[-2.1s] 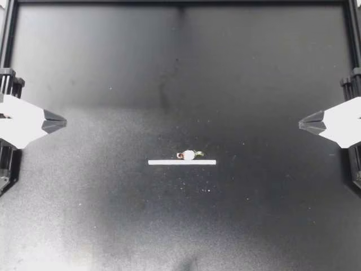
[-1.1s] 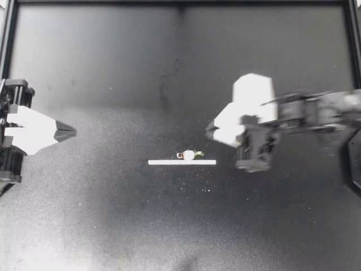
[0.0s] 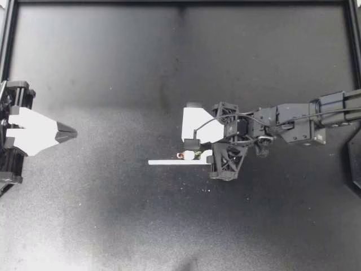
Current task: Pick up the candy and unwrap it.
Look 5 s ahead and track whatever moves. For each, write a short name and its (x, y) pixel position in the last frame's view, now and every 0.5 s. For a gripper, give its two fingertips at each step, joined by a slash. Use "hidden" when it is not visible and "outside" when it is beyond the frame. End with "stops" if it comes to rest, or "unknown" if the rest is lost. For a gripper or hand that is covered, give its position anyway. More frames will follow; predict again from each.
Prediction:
wrapped candy: (190, 155) (189, 154) (182, 149) (179, 149) (176, 149) (172, 148) (171, 149) (171, 148) (171, 147) (171, 145) (174, 147)
robot's left gripper: (68, 133)/(68, 134) (68, 134)/(68, 134) (85, 138)/(84, 143) (116, 134)/(114, 158) (146, 135)/(145, 162) (152, 135)/(151, 161) (156, 142)/(155, 153) (151, 148)/(151, 148) (149, 146)/(149, 146) (157, 149)/(157, 149) (151, 148)/(151, 148)
robot's right gripper: (204, 159)/(205, 137) (204, 150)/(204, 146) (197, 147)/(197, 147) (198, 151)/(198, 151) (194, 148)/(194, 148) (190, 147)/(190, 147) (190, 147)/(190, 147) (191, 147)/(191, 147) (195, 146)/(195, 146) (184, 144)/(184, 144) (197, 148)/(197, 148)

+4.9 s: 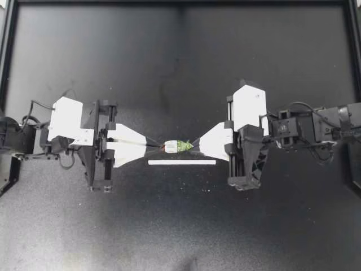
wrapped candy: (175, 147) (171, 149) (171, 147) (168, 143) (172, 145) (172, 147) (171, 149) (170, 150) (169, 154) (168, 156) (168, 157)
robot's left gripper: (151, 148)/(151, 148) (148, 146)/(148, 146) (148, 142)/(148, 142) (144, 141)/(144, 141) (148, 142)/(148, 142) (149, 146)/(149, 146) (150, 146)/(150, 146) (150, 148)/(150, 148) (150, 149)/(150, 149) (150, 150)/(150, 150) (148, 146)/(147, 158)
robot's right gripper: (196, 147)/(196, 147) (202, 149)/(202, 149) (203, 148)/(203, 148) (197, 163)/(198, 130) (187, 163)/(187, 128) (174, 160)/(174, 126) (174, 152)/(174, 135) (173, 156)/(174, 134) (172, 157)/(174, 133) (173, 149)/(173, 148) (173, 149)/(173, 149)

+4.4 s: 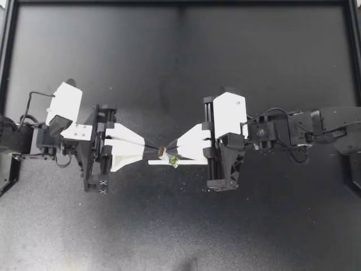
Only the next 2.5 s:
wrapped candy: (168, 156) (168, 157) (168, 157) (170, 159) (173, 154) (175, 151)
robot's left gripper: (150, 150)/(150, 150) (148, 150)/(148, 153) (153, 140)/(153, 169) (162, 137)/(163, 164) (160, 126)/(163, 152) (164, 140)/(164, 168)
robot's right gripper: (173, 150)/(173, 147) (173, 149)/(173, 149) (175, 149)/(175, 149) (175, 152)/(175, 151) (181, 158)/(181, 157) (182, 147)/(182, 146)

